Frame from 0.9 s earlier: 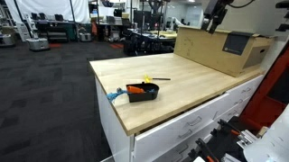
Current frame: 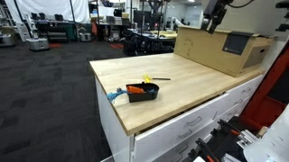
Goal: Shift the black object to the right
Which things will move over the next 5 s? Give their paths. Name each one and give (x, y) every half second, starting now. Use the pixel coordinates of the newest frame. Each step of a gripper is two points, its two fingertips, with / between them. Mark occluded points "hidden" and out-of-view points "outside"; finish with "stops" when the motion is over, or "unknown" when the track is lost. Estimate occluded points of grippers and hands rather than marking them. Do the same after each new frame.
black plastic container: (143, 92) (143, 92) (143, 92) (143, 92) (143, 92) (143, 92) (143, 92) (143, 92) (143, 92) (143, 91) (146, 82)
orange-handled tool: (134, 90) (134, 90) (134, 90) (134, 90) (134, 90) (134, 90) (134, 90) (134, 90) (134, 90) (134, 88) (136, 78)
blue rope: (125, 93) (125, 93) (125, 93) (125, 93) (125, 93) (125, 93) (125, 93) (125, 93) (125, 93) (125, 91) (128, 80)
gripper: (209, 33)/(203, 30) (193, 40)/(188, 40) (171, 50)/(171, 55) (164, 57)/(170, 63) (161, 65)/(170, 72) (160, 68)/(169, 75) (156, 78)/(164, 86) (153, 85)/(161, 95) (152, 92)/(159, 99) (154, 96)/(156, 98) (154, 91)/(155, 92)

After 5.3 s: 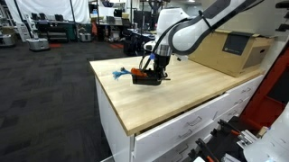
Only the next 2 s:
black plastic container: (147, 77) (162, 75) (177, 73) (180, 74) (182, 75)
orange-handled tool: (137, 72) (152, 68) (168, 65) (172, 66) (173, 68)
blue rope: (129, 74) (147, 70) (164, 65) (168, 66) (170, 67)
gripper: (157, 82)/(157, 83) (170, 72)/(170, 72) (183, 75)/(183, 76) (185, 79)/(185, 80) (185, 78)/(183, 80)

